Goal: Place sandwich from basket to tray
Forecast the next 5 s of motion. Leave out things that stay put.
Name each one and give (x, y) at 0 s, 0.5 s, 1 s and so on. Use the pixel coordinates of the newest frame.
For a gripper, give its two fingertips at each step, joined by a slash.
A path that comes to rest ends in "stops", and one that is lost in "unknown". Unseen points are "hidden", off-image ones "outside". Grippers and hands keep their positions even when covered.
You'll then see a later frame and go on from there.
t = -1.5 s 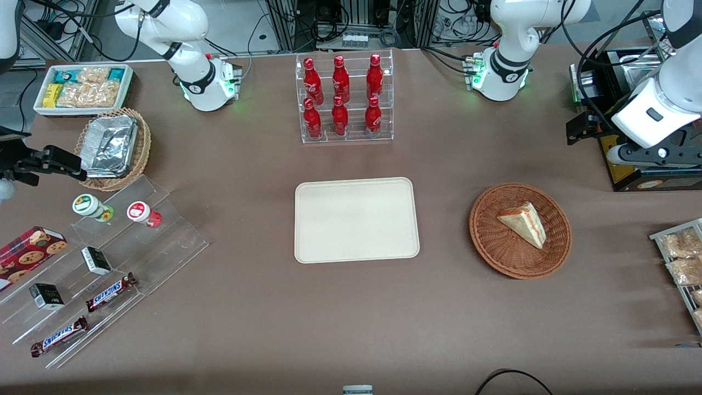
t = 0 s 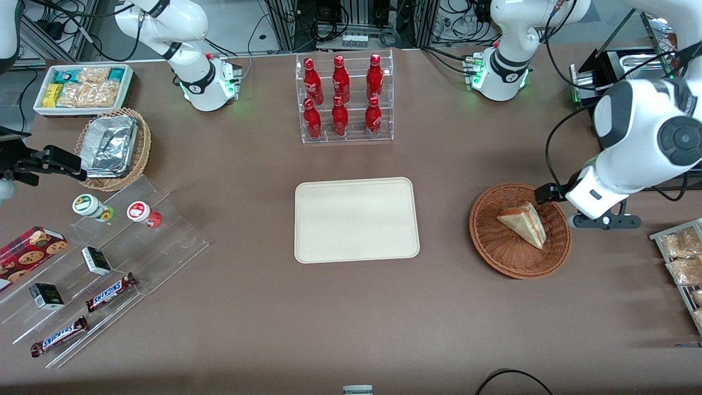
triangular sandwich: (524, 224) (524, 224) (524, 224) (524, 224) (524, 224) (521, 223) (513, 221) (505, 218) (450, 213) (389, 216) (359, 218)
gripper: (540, 202)/(577, 202) (530, 215)/(562, 208) (532, 224)/(553, 203) (528, 226)/(546, 204) (522, 227)/(538, 206) (519, 224)/(530, 209) (525, 218)/(530, 211) (503, 208)/(508, 205) (448, 199)/(454, 198) (387, 197)/(393, 197) (359, 202)/(364, 202)

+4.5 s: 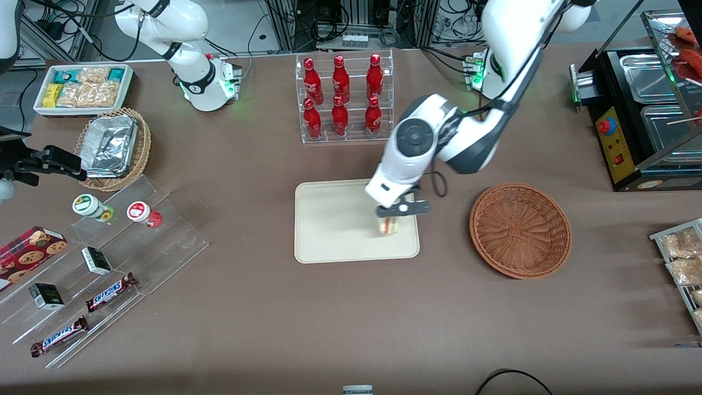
triangular sandwich: (387, 216) (358, 218) stops
gripper: (386, 197)/(391, 197) (359, 202)/(364, 202) (358, 208)/(363, 207) (357, 209)/(365, 208) (345, 212)/(371, 209) (345, 210)/(376, 207) (371, 212)/(406, 204) (415, 222)/(450, 213) (466, 216)/(503, 209) (515, 182)/(555, 181) (549, 149)/(592, 149)

